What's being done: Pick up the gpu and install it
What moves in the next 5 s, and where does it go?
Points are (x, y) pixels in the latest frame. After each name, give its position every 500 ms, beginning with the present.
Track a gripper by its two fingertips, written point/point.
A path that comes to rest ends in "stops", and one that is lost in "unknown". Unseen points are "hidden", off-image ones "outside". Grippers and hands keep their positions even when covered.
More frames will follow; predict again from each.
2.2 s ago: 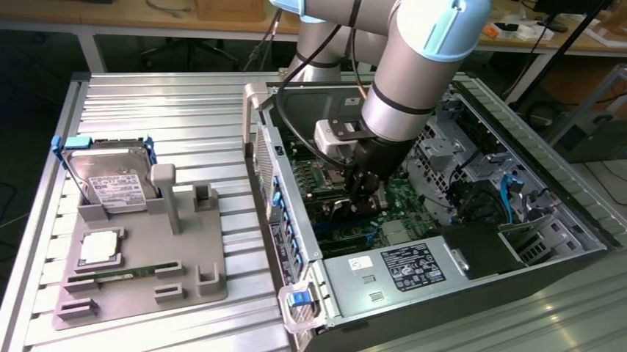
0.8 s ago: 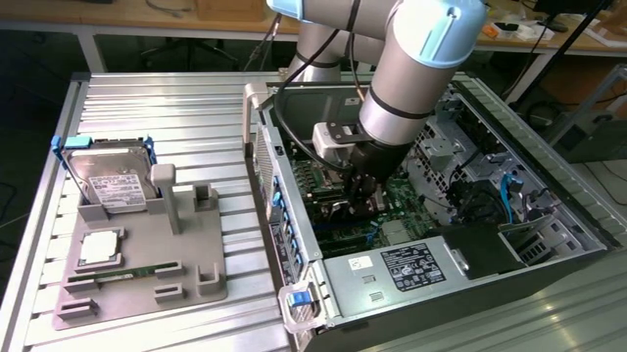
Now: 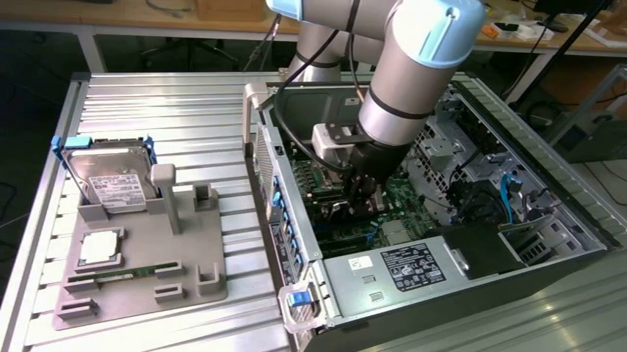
gripper: (345, 206)/(348, 215) (343, 209)/(346, 217) (342, 210)/(346, 218) (342, 209)/(346, 218) (343, 200)/(350, 218) (346, 188)/(355, 210) (348, 192)/(353, 206) (350, 199)/(350, 199) stops

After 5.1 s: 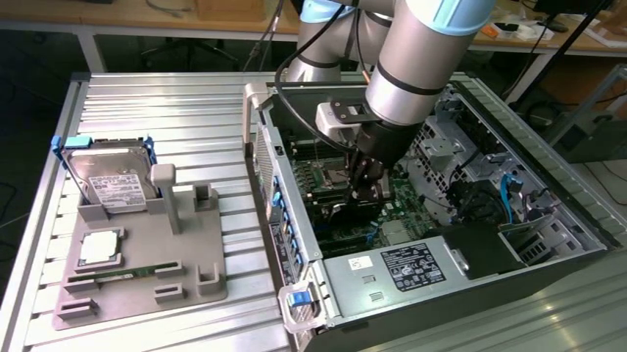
gripper: (350, 199)/(350, 199) (350, 199)/(350, 200) (347, 201)/(348, 201) (347, 201)/(347, 201) (347, 201)/(347, 202) (346, 201)/(346, 201) (345, 202)/(345, 202) (347, 196)/(347, 197) (344, 190)/(344, 190) (335, 190)/(336, 190) (325, 191)/(325, 192)

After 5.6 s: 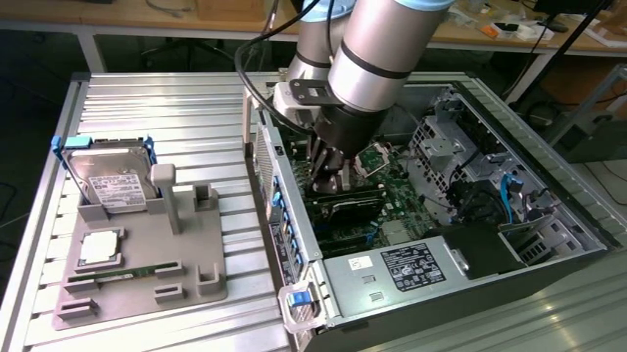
gripper: (312, 193)/(312, 193) (305, 193)/(305, 194) (304, 192)/(304, 192) (300, 193)/(300, 193) stops

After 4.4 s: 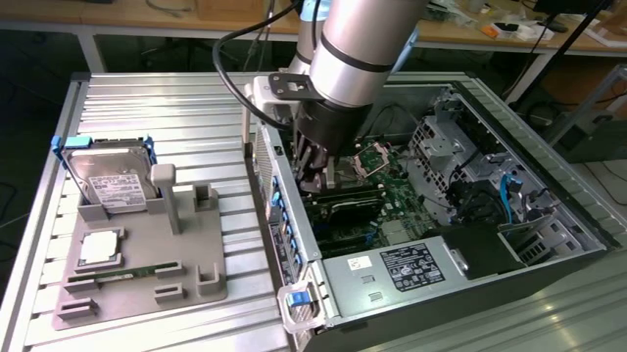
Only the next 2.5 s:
gripper: (297, 192)/(297, 192) (298, 193)/(298, 193) (301, 192)/(301, 193) (312, 191)/(312, 191) (322, 190)/(322, 190) (324, 190)/(324, 190)

